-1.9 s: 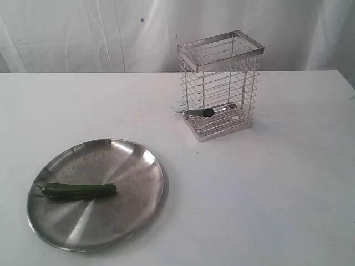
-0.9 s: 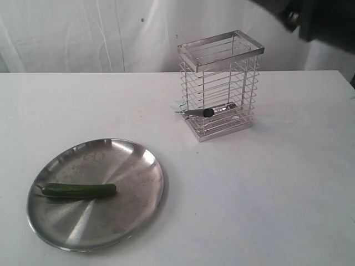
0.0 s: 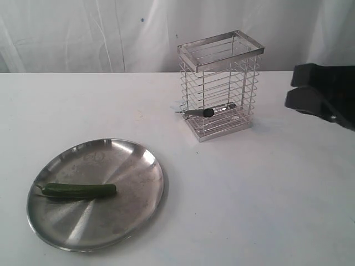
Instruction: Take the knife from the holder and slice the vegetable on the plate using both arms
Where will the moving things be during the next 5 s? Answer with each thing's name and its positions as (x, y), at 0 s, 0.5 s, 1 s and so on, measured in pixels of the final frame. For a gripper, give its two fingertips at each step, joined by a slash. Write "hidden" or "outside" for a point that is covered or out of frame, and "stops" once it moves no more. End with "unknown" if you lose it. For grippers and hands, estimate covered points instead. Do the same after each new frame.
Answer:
black knife: (199, 112) (199, 112) (199, 112) (199, 112) (199, 112) (199, 112) (195, 111) (185, 104) (187, 76) (196, 72) (223, 70)
wire knife holder: (219, 86) (219, 86) (219, 86) (219, 86) (219, 86) (219, 86) (216, 85) (188, 83) stops
robot's right gripper: (284, 100)/(295, 104) (236, 105)/(253, 130) (197, 98)/(212, 121) (198, 111)/(211, 129) (195, 103)/(206, 118) (192, 108)/(204, 124) (194, 110)/(201, 116) (190, 88)/(199, 88) (188, 59)/(196, 56) (197, 52)/(205, 47) (229, 58)/(238, 47)

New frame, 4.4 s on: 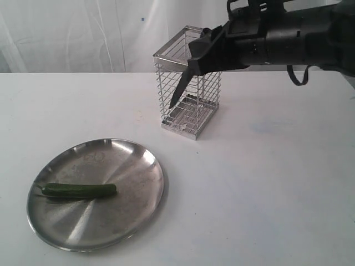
black knife: (190, 72) (223, 72) (225, 61) (199, 100) hidden hidden (138, 195) (140, 199) (146, 203) (144, 208) (144, 208)
robot's right gripper: (192, 49)/(201, 45) (224, 55)/(234, 48) (220, 61)/(227, 43) (182, 107)/(186, 88) (154, 150)/(155, 134) (130, 187)/(128, 173) (117, 221)/(112, 208) (109, 257)/(112, 225) outside/(121, 256) (98, 245)/(105, 231) (131, 203)/(151, 194)

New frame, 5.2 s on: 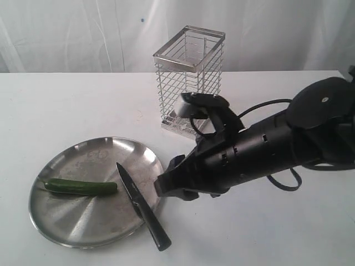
black knife: (144, 208) (144, 208) (144, 208) (144, 208) (144, 208) (143, 209) (137, 206) (123, 191) (110, 175) (113, 192) (119, 207)
robot's right gripper: (154, 191)/(176, 185) (160, 220)/(179, 213) (155, 229)/(172, 222) (143, 228)/(160, 222) (142, 232)/(158, 227) (136, 240)/(152, 235) (139, 237)/(146, 235) (138, 202)/(146, 200) (122, 210)/(132, 205) outside outside/(138, 265)

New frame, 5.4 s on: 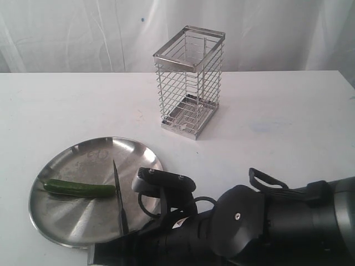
black knife: (123, 218) (123, 215) (114, 216) (115, 216) (119, 217) (121, 217) (121, 217) (121, 218) (120, 214) stops
robot's left gripper: outside outside (5, 215)/(18, 216) (66, 182)/(86, 176) (100, 158)/(102, 158) (104, 159)/(106, 158) (118, 161)/(120, 160) (119, 162)/(121, 162) (119, 165)/(121, 164) stops
robot's right gripper: (117, 263)/(130, 263) (117, 260)/(130, 260) (102, 265)/(115, 265) (108, 254)/(121, 254) (112, 245)/(125, 244) (116, 254)/(128, 253) (117, 256)/(129, 256) (116, 260)/(128, 259) (116, 257)/(128, 257) (114, 252)/(126, 252) (114, 252)/(126, 251)

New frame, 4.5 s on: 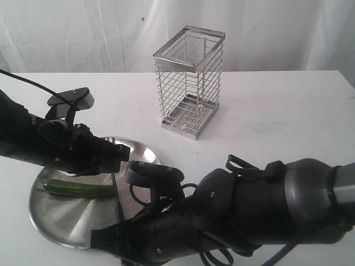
black knife: (120, 212) (120, 214) (121, 219) (113, 217) (108, 215) (111, 215) (117, 215) (123, 215) (120, 216) (119, 217) (113, 226)
robot's left gripper: (119, 165)/(121, 165) (119, 165)/(121, 165) (119, 165)/(121, 165) (118, 165)/(120, 164) (118, 166)/(120, 165) (118, 166)/(120, 165) (118, 164)/(120, 164) (117, 168)/(119, 168) (117, 164)/(119, 164) (118, 166)/(120, 166) (121, 187)/(123, 187)
robot's right gripper: (114, 252)/(126, 251) (114, 252)/(126, 252) (118, 260)/(130, 259) (102, 252)/(115, 251) (103, 252)/(115, 250) (105, 247)/(117, 246) (109, 243)/(120, 242) (119, 246)/(130, 245) (115, 253)/(127, 252) (115, 253)/(127, 252) (113, 259)/(125, 258)

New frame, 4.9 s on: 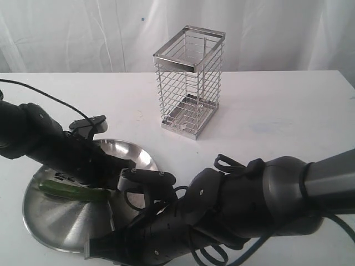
black knife: (113, 226) (113, 226) (129, 223) (119, 204) (126, 208) (133, 206) (137, 185) (144, 187) (152, 195) (145, 200) (136, 207)
green cucumber: (74, 192) (74, 192) (74, 192) (74, 193) (74, 193) (74, 193) (74, 194) (70, 194) (72, 196) (74, 198) (74, 199)
robot's left gripper: (121, 187)/(123, 187) (112, 151)/(114, 151) (93, 159)/(95, 159) (93, 161)/(95, 161) (81, 174)/(94, 176) (79, 173)/(83, 200) (82, 181)/(84, 207) (82, 186)/(90, 198) (84, 186)/(93, 199) (82, 175)/(96, 193) (81, 161)/(97, 178)
robot's right gripper: (113, 259)/(125, 258) (113, 259)/(125, 258) outside (120, 242)/(132, 238) (132, 262)/(145, 258) (141, 244)/(153, 240) (141, 223)/(153, 219) (154, 224)/(166, 218) (167, 232)/(177, 225) (159, 234)/(169, 227) (149, 241)/(159, 235)

